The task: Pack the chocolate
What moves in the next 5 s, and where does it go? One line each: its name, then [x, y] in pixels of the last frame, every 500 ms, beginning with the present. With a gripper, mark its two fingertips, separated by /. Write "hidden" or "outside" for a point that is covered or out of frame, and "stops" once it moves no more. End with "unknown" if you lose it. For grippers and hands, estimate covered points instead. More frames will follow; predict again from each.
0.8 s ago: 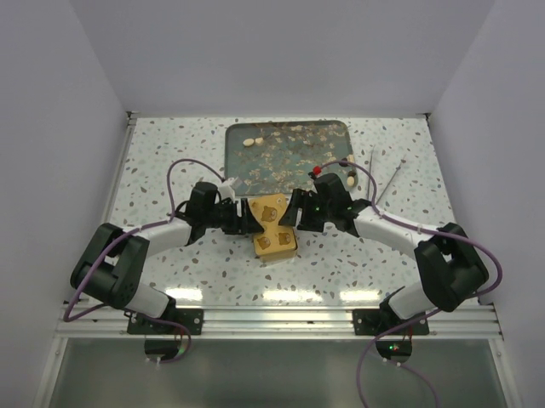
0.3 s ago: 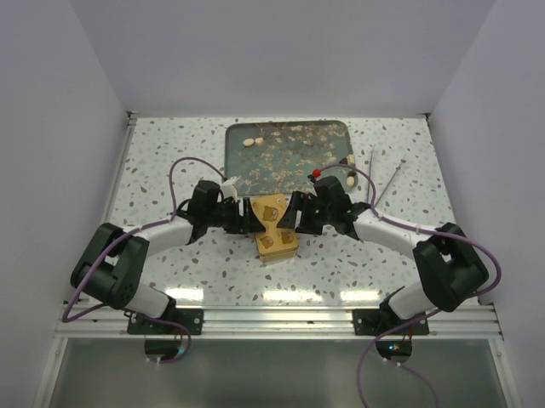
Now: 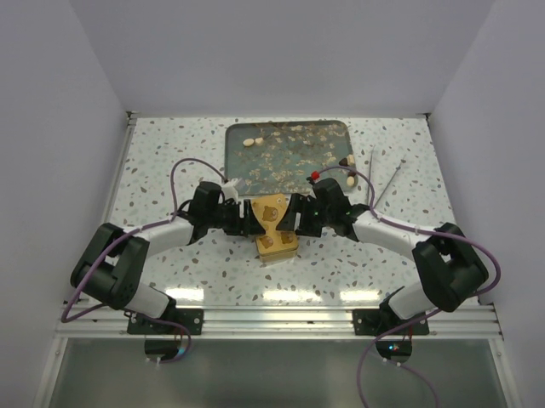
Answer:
robot's left gripper: [252, 230]/[265, 231] [250, 231]/[263, 232] [250, 234]/[264, 235] [250, 238]/[263, 239] [250, 237]/[263, 238] [243, 221]/[258, 221] [244, 221]/[259, 221] [248, 220]/[262, 220] [251, 218]/[265, 218] [232, 204]/[248, 203] [163, 175]/[188, 169]
robot's right gripper: [277, 228]/[293, 232] [277, 231]/[294, 234] [277, 240]/[296, 242] [278, 243]/[297, 244] [279, 243]/[298, 244] [277, 227]/[297, 226] [276, 230]/[296, 229] [274, 238]/[294, 237] [271, 243]/[291, 242] [279, 238]/[300, 237] [335, 191]/[360, 196]

